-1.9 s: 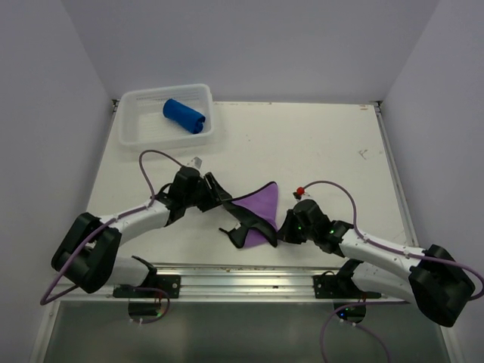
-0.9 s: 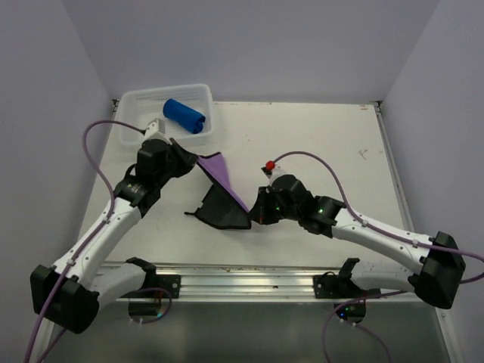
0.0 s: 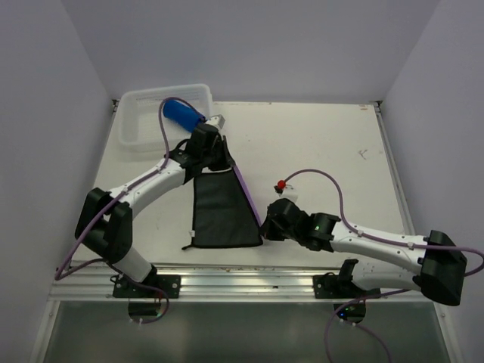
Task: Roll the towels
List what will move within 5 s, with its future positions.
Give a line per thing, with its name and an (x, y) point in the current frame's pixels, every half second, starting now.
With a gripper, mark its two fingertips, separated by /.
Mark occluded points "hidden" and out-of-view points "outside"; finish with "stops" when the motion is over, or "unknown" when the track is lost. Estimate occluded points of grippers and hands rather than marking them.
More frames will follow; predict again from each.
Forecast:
purple and black towel: (223, 210) (229, 209) (225, 208) (219, 208) (217, 207) (217, 208) (216, 210) (212, 213) (212, 213) (212, 213) (217, 214)
robot's left gripper: (234, 162)/(234, 162) (245, 158)/(245, 158) (233, 154)/(233, 154) (220, 159)/(220, 159) (207, 163)/(207, 163) (200, 168)/(200, 168) (196, 172)/(196, 172) (191, 170)/(196, 169) (189, 169)/(194, 168) (187, 182)/(191, 181) (186, 181)/(190, 179)
robot's right gripper: (260, 230)/(260, 230) (269, 227)/(269, 227) (247, 223)/(247, 223) (228, 227)/(228, 227) (213, 232)/(213, 232) (208, 236)/(208, 236) (207, 240)/(207, 240) (203, 243)/(204, 243) (205, 237)/(212, 236) (224, 235)/(230, 234) (233, 242)/(236, 241)

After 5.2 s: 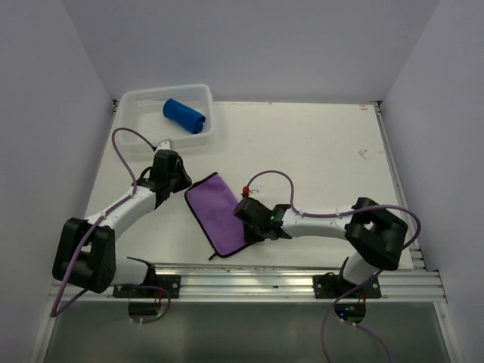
purple and black towel: (219, 215) (243, 213) (246, 213) (250, 216) (258, 224) (263, 229) stops
robot's left gripper: (186, 181)/(190, 180) (191, 182)/(195, 180) (205, 179)/(207, 178) (212, 191)/(213, 191) (217, 225)/(218, 225) (210, 215)/(215, 214) (221, 216)/(226, 216) (221, 223)/(226, 223) (220, 225)/(226, 225) (218, 226)/(224, 227) (216, 224)/(224, 224)
robot's right gripper: (245, 238)/(248, 237) (279, 220)/(282, 220) (283, 202)/(285, 202) (279, 196)/(282, 196) (277, 196)/(281, 196) (284, 210)/(288, 210) (287, 221)/(290, 220) (291, 222)/(293, 222) stops

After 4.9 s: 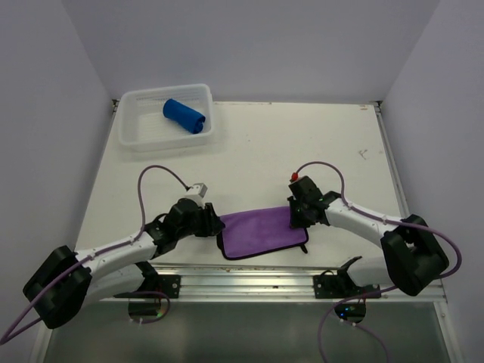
purple and black towel: (262, 232) (262, 232) (262, 232) (261, 231) (259, 230) (258, 229) (258, 228) (257, 225) stops
robot's left gripper: (216, 224)/(224, 225) (215, 228)/(224, 228) (218, 227)/(225, 227) (216, 224)/(224, 224) (213, 225)/(221, 225) (217, 225)/(219, 225) (220, 221)/(221, 221) (222, 214)/(222, 214) (220, 207)/(220, 207) (221, 207)/(221, 206) (216, 201)/(218, 200)

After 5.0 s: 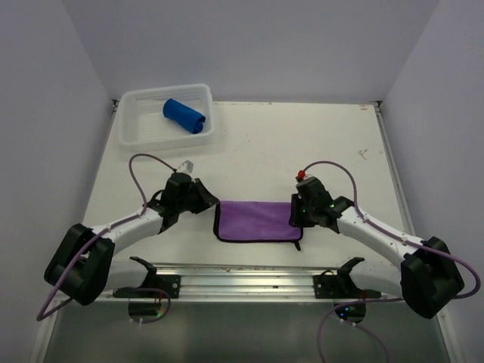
purple and black towel: (258, 222) (258, 222) (258, 222) (258, 222) (257, 221) (257, 221) (256, 219) (255, 217) (253, 213) (250, 207) (248, 203)
robot's left gripper: (216, 201)/(218, 200) (206, 195)/(212, 192) (208, 201)/(216, 199) (215, 203)/(222, 202) (218, 205)/(221, 204) (218, 203)/(221, 202) (219, 199)/(220, 199) (217, 194)/(217, 194) (215, 193)/(216, 193) (206, 194)/(208, 193) (205, 193)/(207, 192)
robot's right gripper: (290, 222)/(295, 222) (296, 225)/(301, 225) (291, 207)/(297, 207) (293, 203)/(300, 204) (294, 200)/(299, 201) (296, 203)/(299, 203) (297, 203)/(297, 203) (297, 203)/(297, 203) (296, 201)/(296, 201) (286, 182)/(287, 182) (286, 173)/(297, 174)

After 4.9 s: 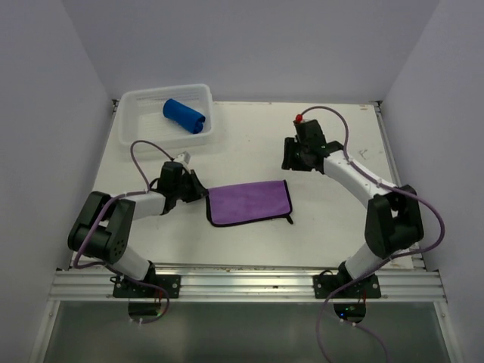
purple and black towel: (249, 203) (246, 205) (248, 206) (249, 206) (251, 206) (247, 210) (242, 212) (236, 215) (233, 219) (231, 222) (230, 228)
robot's left gripper: (205, 193)/(207, 192) (200, 201)/(203, 201) (205, 204)/(207, 203) (206, 203)/(209, 202) (199, 202)/(208, 199) (209, 210)/(209, 210) stops
robot's right gripper: (284, 167)/(295, 168) (286, 208)/(296, 211) (285, 208)/(295, 211) (284, 206)/(286, 206) (292, 206)/(292, 206) (283, 209)/(283, 209) (273, 206)/(273, 206) (248, 210)/(248, 209) (232, 217)/(233, 216) (224, 220)/(224, 219) (218, 227)/(218, 226)

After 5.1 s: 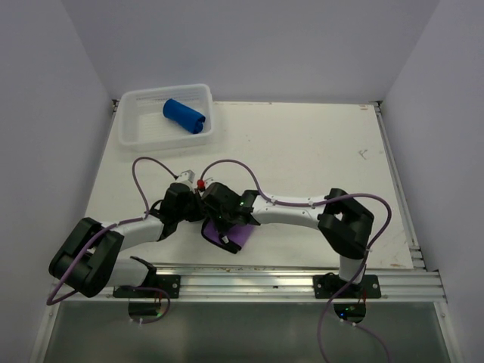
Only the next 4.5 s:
robot's left gripper: (210, 210)/(211, 210) (210, 210)/(211, 210) (210, 210)/(211, 210) (210, 210)/(211, 210) (210, 211)/(211, 211) (209, 211)/(211, 211) (208, 215)/(209, 215) (207, 216)/(208, 216) (210, 221)/(210, 221) (217, 227)/(218, 227)
robot's right gripper: (216, 227)/(217, 227) (210, 229)/(210, 229) (205, 231)/(210, 228) (211, 219)/(218, 215) (235, 215)/(236, 215) (227, 210)/(228, 210) (232, 202)/(233, 202) (244, 223)/(245, 222) (244, 233)/(246, 232) (256, 208)/(257, 207)

